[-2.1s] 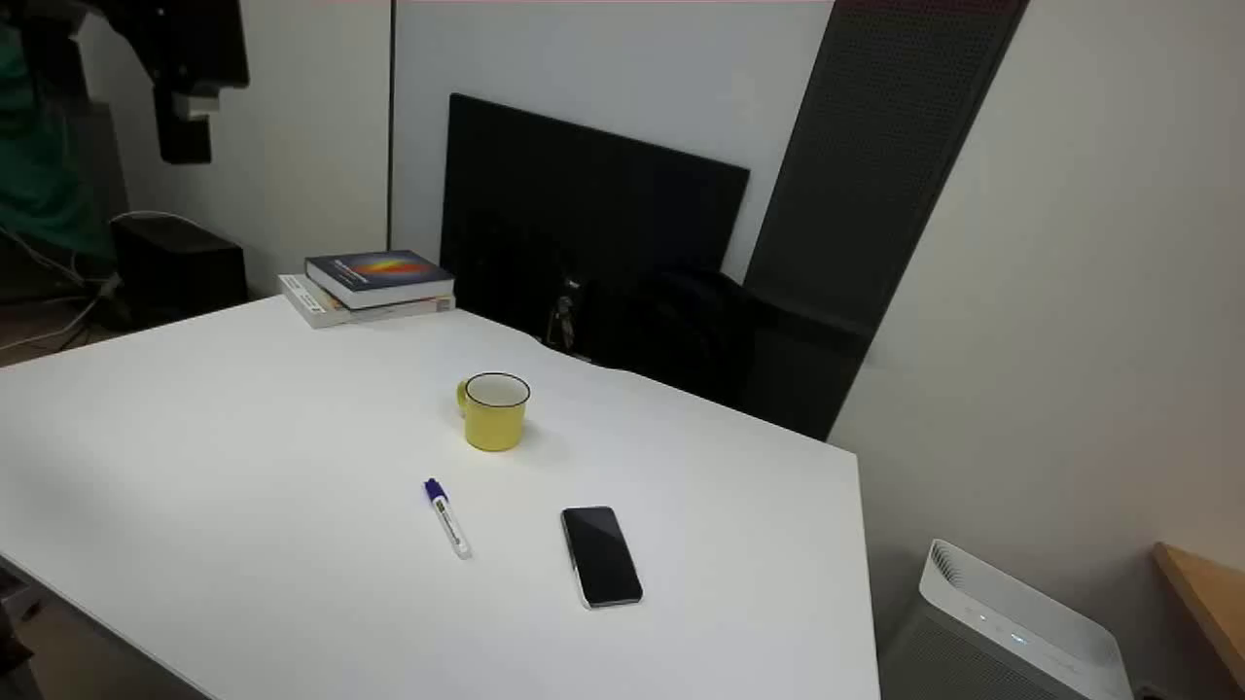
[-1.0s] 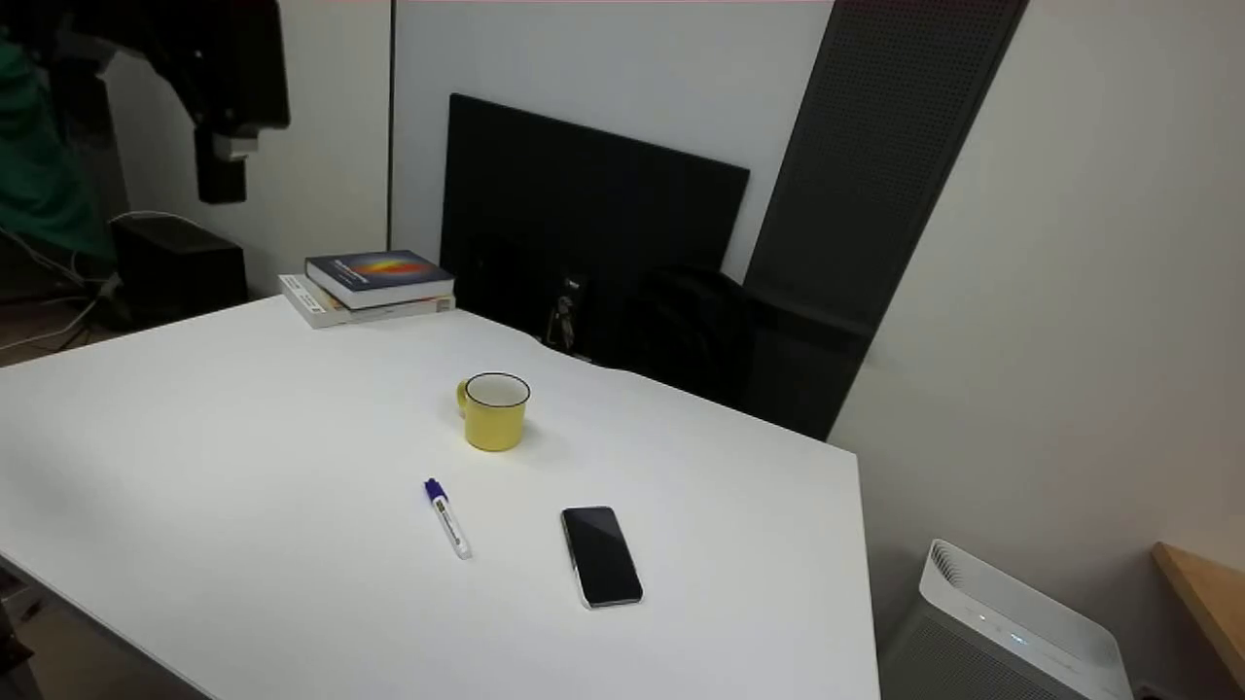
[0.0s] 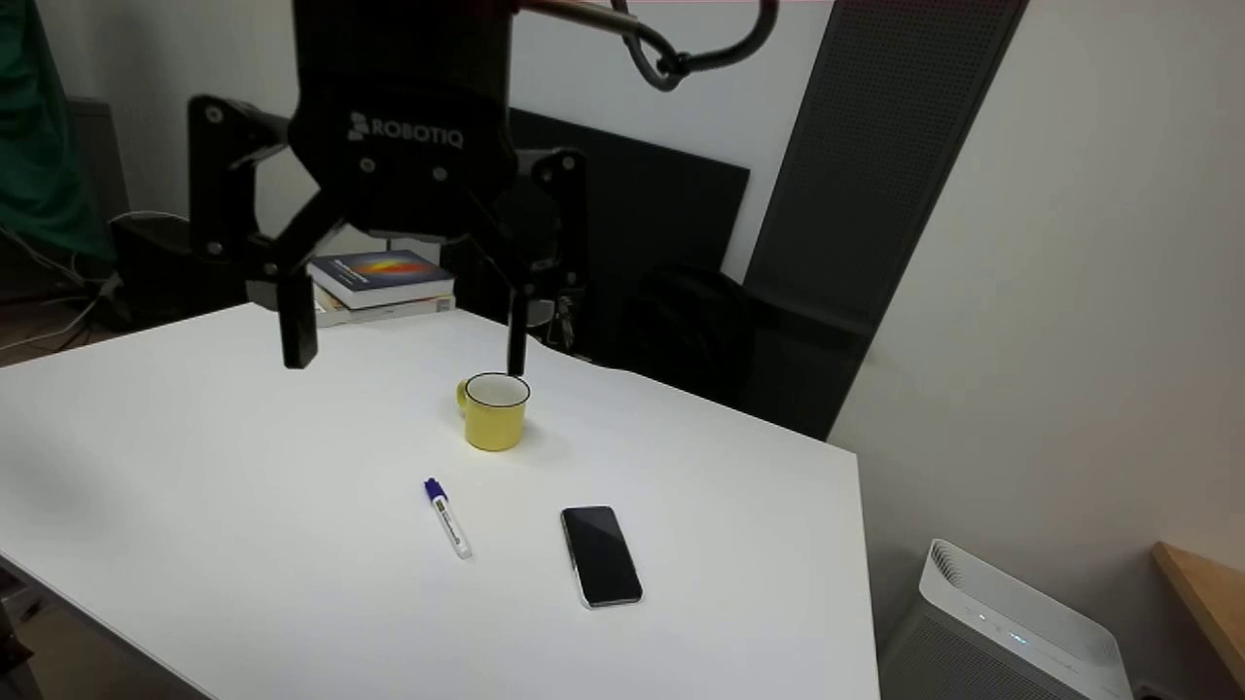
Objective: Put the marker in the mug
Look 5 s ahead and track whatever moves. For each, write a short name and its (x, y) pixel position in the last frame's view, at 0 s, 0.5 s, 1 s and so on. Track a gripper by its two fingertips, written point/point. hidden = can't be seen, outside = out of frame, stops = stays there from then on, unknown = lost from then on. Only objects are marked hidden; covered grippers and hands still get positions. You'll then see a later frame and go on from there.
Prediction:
black two-finger gripper: (298, 367)/(516, 375) (448, 392)/(622, 392) (517, 430)/(648, 436) (514, 431)/(632, 436) (510, 433)/(616, 436) (501, 434)/(600, 436) (498, 434)/(597, 436) (493, 445)/(587, 444) (469, 494)/(549, 474) (448, 531)/(524, 505) (435, 547)/(514, 520)

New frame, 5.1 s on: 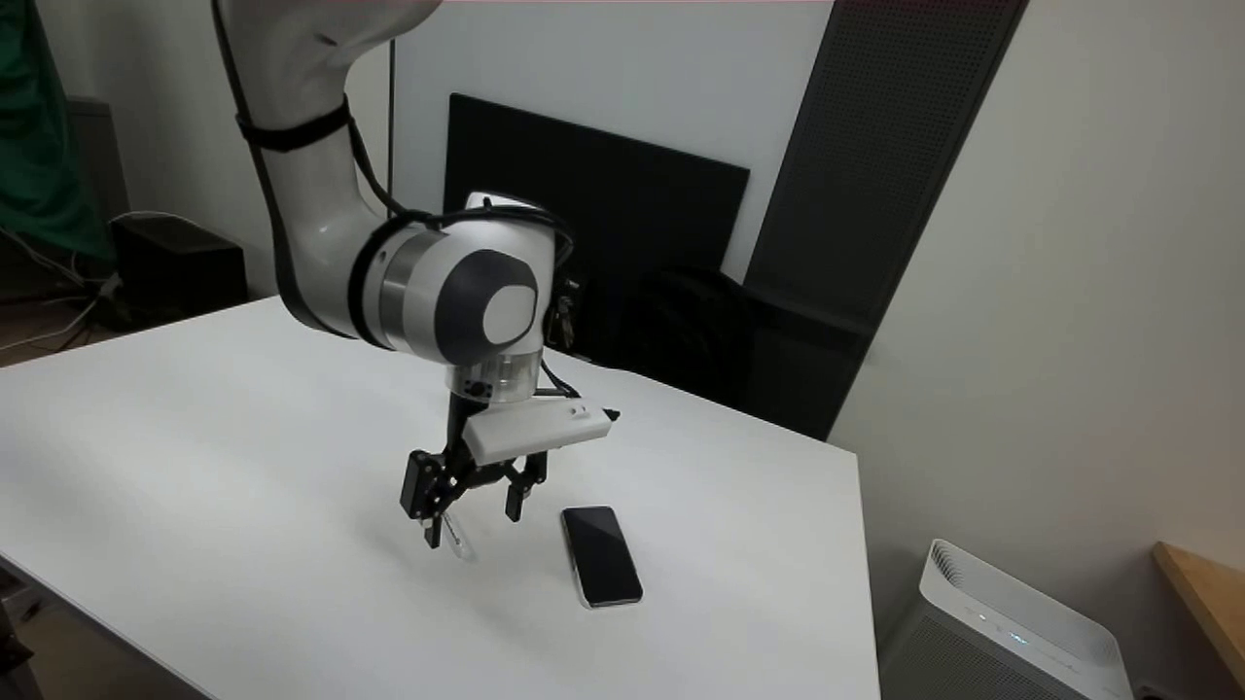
white marker with blue cap: (447, 517) (447, 517) (447, 517) (452, 517) (457, 517) (473, 512) (500, 505) (519, 473) (537, 438) (555, 403) (547, 395)
black two-finger gripper: (434, 548)/(514, 521) (414, 554)/(490, 523) (417, 559)/(492, 526) (437, 555)/(486, 533) (458, 549)/(479, 540) (478, 545)/(495, 537) (506, 534)/(523, 526) (528, 498)/(543, 489) (549, 457)/(562, 448) (571, 417)/(580, 407) (565, 406)/(573, 396)

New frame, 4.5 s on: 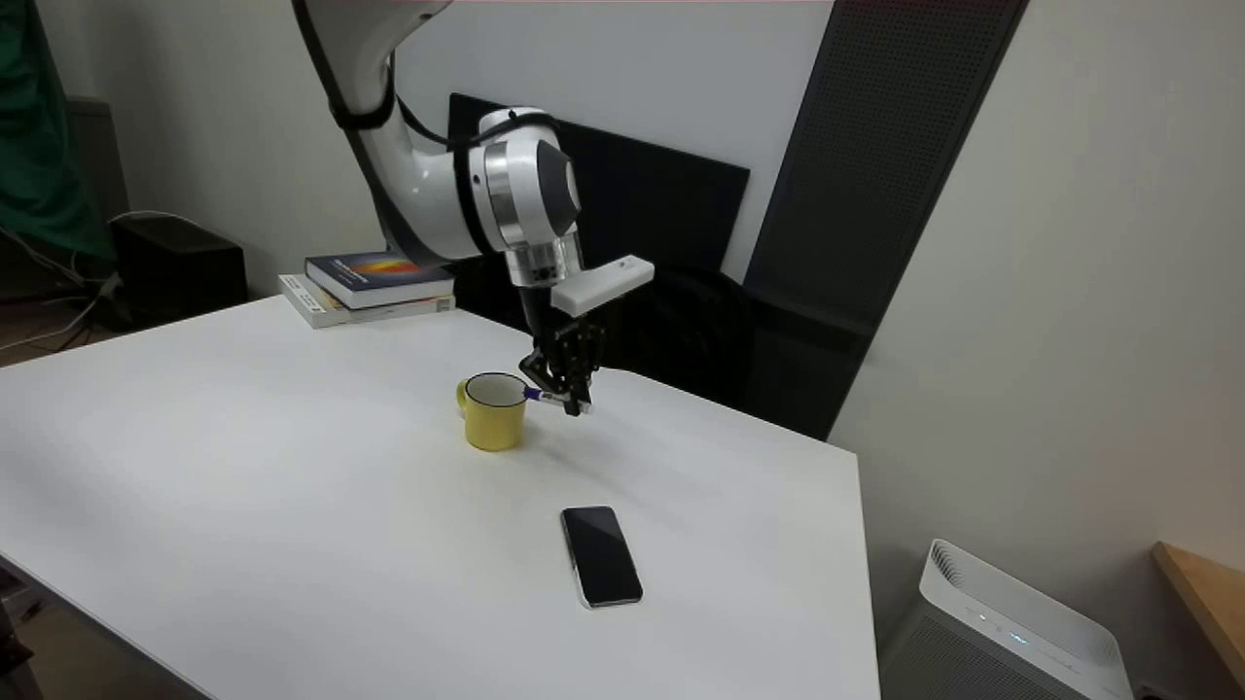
white marker with blue cap: (556, 401) (547, 395) (537, 389) (525, 396) (508, 400) (495, 403) stops
black two-finger gripper: (572, 414)/(582, 404) (564, 405)/(573, 396) (556, 397)/(564, 387) (545, 401)/(553, 389) (526, 403)/(534, 391) (509, 407)/(522, 389) (498, 418)/(527, 379) (492, 398)/(544, 372) (486, 377)/(560, 366) (472, 381)/(550, 388) (463, 383)/(539, 399)

